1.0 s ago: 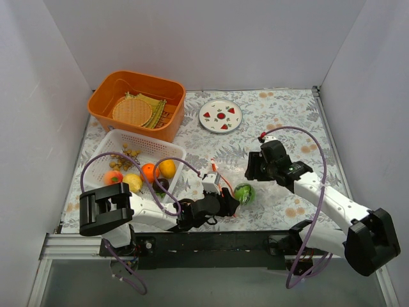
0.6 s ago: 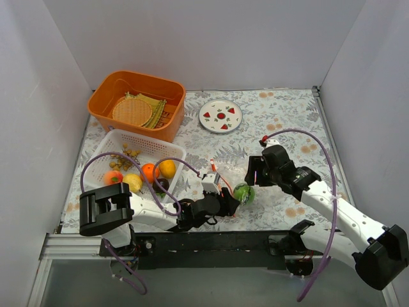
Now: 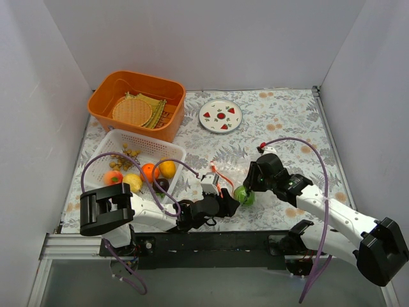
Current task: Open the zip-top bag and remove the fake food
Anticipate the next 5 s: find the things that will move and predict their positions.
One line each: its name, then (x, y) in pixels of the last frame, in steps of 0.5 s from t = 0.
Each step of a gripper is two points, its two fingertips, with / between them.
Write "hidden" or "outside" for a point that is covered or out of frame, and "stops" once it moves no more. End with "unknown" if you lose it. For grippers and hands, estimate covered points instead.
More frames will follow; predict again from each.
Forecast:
clear zip-top bag with orange zipper: (240, 185) (240, 186) (243, 184) (244, 183) (242, 182) (242, 182) (241, 181) (238, 180) (232, 175) (229, 173) (229, 172)
green toy watermelon: (244, 196) (245, 198) (244, 198) (244, 197) (243, 194) (243, 193) (243, 191) (242, 189) (238, 186) hidden hidden
robot's left gripper: (229, 201)/(239, 202) (227, 204)/(239, 205) (225, 204)/(236, 205) (223, 202)/(234, 203) (222, 189)/(227, 188) (226, 191)/(230, 191) (224, 190)/(233, 189) (222, 190)/(232, 189) (227, 191)/(237, 190) (224, 189)/(242, 190) (222, 184)/(243, 186)
robot's right gripper: (244, 183)/(248, 183) (244, 184)/(253, 185) (251, 188)/(261, 189) (256, 201)/(259, 201) (256, 197)/(257, 198) (256, 198)/(256, 198) (254, 196)/(254, 196) (253, 193)/(253, 193) (248, 188)/(248, 188) (245, 186)/(245, 186) (243, 187)/(243, 187)

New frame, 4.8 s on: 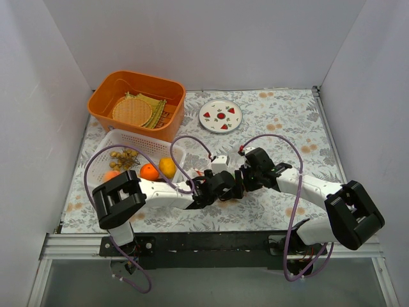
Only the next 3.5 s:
clear zip-top bag with orange zipper: (229, 173) (228, 171) (232, 168) (238, 165) stops
green toy watermelon: hidden hidden (232, 179) (231, 180) (217, 174) hidden (152, 152) (148, 157)
robot's left gripper: (222, 187)/(243, 188) (223, 181)/(241, 184) (224, 181)/(242, 184) (222, 185)/(240, 187) (213, 183)/(231, 184) (162, 157)/(179, 147) (141, 158)/(159, 143) (160, 156)/(180, 145)
robot's right gripper: (244, 187)/(244, 187) (243, 187)/(243, 187) (250, 181)/(250, 181) (258, 174)/(258, 174) (262, 173)/(262, 173) (252, 163)/(267, 163) stops

